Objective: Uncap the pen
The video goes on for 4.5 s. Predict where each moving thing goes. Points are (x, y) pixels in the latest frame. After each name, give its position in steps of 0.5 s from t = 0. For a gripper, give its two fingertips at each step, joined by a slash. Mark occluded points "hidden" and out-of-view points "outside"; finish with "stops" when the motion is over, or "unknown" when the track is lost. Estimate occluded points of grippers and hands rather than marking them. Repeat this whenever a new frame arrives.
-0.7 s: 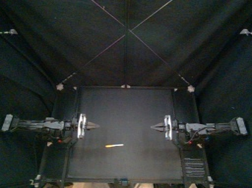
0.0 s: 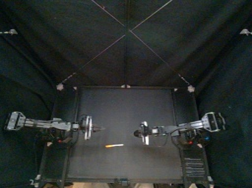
white pen body: (116, 146) (116, 146) (116, 144) (116, 142) (117, 140) (118, 133) (118, 129) stops
orange pen cap: (109, 146) (109, 146) (109, 145) (109, 143) (109, 140) (110, 133) (110, 129) stops
left gripper: (106, 128)/(106, 129) (106, 129)/(106, 131) (107, 129)/(107, 131) (107, 129)/(106, 130) (107, 128)/(106, 130) (107, 124)/(106, 131) (108, 123)/(107, 131) (110, 125)/(109, 132) (111, 126)/(111, 131) (110, 128)/(110, 130)
right gripper: (134, 132)/(134, 135) (125, 140)/(126, 144) (122, 143)/(122, 146) (121, 141)/(122, 143) (121, 139)/(122, 141) (123, 132)/(123, 134) (124, 129)/(124, 130) (124, 128)/(124, 130) (124, 128)/(124, 129) (126, 128)/(126, 130)

